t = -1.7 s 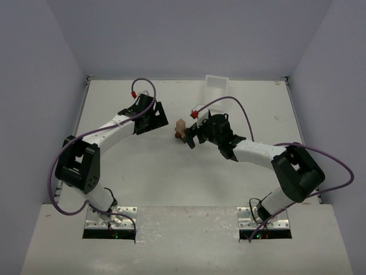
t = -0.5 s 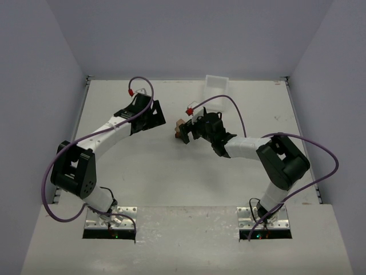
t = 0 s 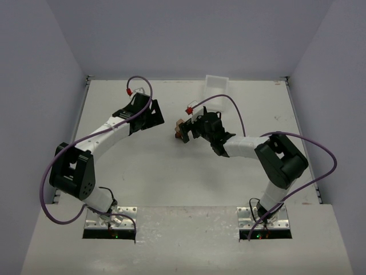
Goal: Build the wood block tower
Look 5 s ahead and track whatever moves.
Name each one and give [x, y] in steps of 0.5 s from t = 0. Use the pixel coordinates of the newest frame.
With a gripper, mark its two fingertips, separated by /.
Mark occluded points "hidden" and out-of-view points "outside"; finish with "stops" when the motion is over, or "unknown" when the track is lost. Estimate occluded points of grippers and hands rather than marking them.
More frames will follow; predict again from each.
robot's left gripper: [142, 126]/[161, 121] [141, 127]/[160, 122] [141, 127]/[160, 122] [141, 126]/[160, 121] [141, 126]/[160, 121] [145, 114]/[163, 109] [155, 105]/[172, 100] [158, 112]/[175, 107] [156, 114]/[174, 110] [155, 112]/[172, 109] [153, 116]/[171, 114]
robot's right gripper: [179, 131]/[193, 120] [180, 129]/[195, 119] [181, 131]/[196, 121] [182, 131]/[197, 121] [184, 133]/[199, 120] [206, 130]/[223, 122] [231, 132]/[247, 133] [222, 128]/[234, 129] [207, 120]/[214, 117] [203, 117]/[206, 104] [194, 124]/[198, 111]

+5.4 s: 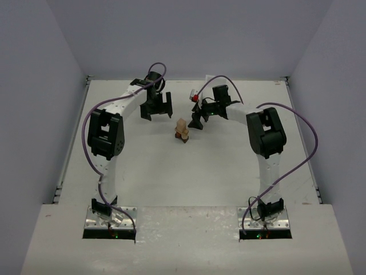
orange-brown wooden roof block: hidden hidden [185, 123] [185, 123] [185, 123] [186, 122] [186, 121] [185, 120] [184, 119] [190, 108] [201, 87]
robot's left gripper: [153, 119]/[171, 117] [153, 119]/[170, 118] [153, 119]/[170, 118] [152, 119]/[170, 118] [152, 119]/[170, 118] [152, 119]/[170, 118] [152, 119]/[170, 118] [152, 119]/[170, 117] [152, 119]/[170, 118] [152, 117]/[170, 116] [162, 94]/[179, 92]
robot's right gripper: [188, 126]/[192, 112] [185, 129]/[189, 116] [183, 131]/[187, 118] [183, 130]/[187, 117] [183, 127]/[188, 115] [187, 123]/[191, 114] [187, 124]/[191, 116] [184, 123]/[188, 113] [184, 122]/[186, 116] [184, 121]/[185, 117] [200, 90]/[201, 86]

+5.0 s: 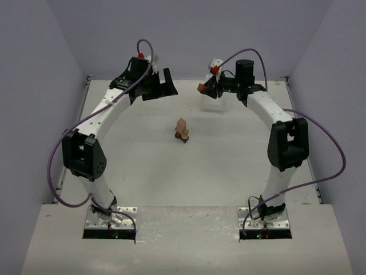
orange-brown wooden roof block: [202, 88] [198, 92] [196, 98] [193, 105] [194, 102] [193, 93] stops
robot's left gripper: [161, 95]/[178, 93] [185, 99]/[195, 99] [188, 102]/[193, 102] [191, 104]/[193, 105] [195, 100]/[195, 100] [192, 90]/[192, 90] stops
robot's right gripper: [200, 92]/[202, 88] [190, 108]/[191, 103] [191, 109]/[193, 104] [191, 109]/[193, 105] [189, 108]/[193, 95] [204, 101]/[210, 86] [199, 101]/[200, 91] [195, 100]/[197, 88] [193, 102]/[195, 86] [191, 103]/[193, 87] [190, 103]/[192, 87]

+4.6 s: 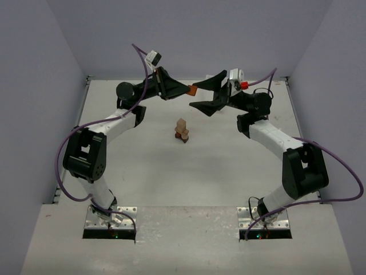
orange-brown wooden roof block: [192, 91] [192, 91] [192, 92] [192, 91] [197, 78] [208, 96] [219, 125] [228, 145] [224, 141] [209, 129] [180, 106]
robot's left gripper: [190, 89]/[190, 89] [190, 90]/[190, 90] [190, 91]/[190, 90] [190, 91]/[190, 90] [186, 89]/[185, 86] [154, 73]/[165, 68] [131, 78]/[149, 71] [127, 79]/[146, 73] [127, 80]/[145, 74] [126, 80]/[145, 74] [123, 80]/[141, 74]
robot's right gripper: [191, 104]/[192, 87] [190, 102]/[192, 87] [190, 99]/[192, 88] [191, 97]/[192, 90] [196, 93]/[197, 86] [206, 88]/[210, 85] [216, 122]/[221, 119] [223, 145]/[228, 143] [220, 141]/[225, 140] [218, 135]/[222, 134] [178, 102]/[181, 99]

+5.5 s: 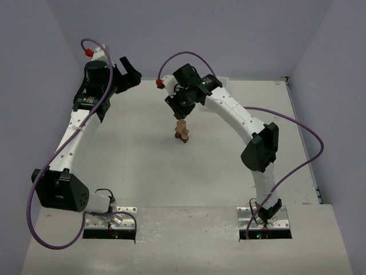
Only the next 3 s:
robot's left gripper: [121, 80]/[140, 74] [121, 80]/[140, 75] [122, 80]/[141, 75] [123, 81]/[141, 76] [124, 81]/[142, 76] [122, 82]/[141, 77] [112, 89]/[130, 81]
robot's right gripper: [177, 117]/[180, 113] [178, 118]/[181, 115] [179, 123]/[182, 119] [179, 123]/[183, 119] [177, 126]/[185, 116] [186, 111]/[202, 99] [243, 122]/[263, 125]

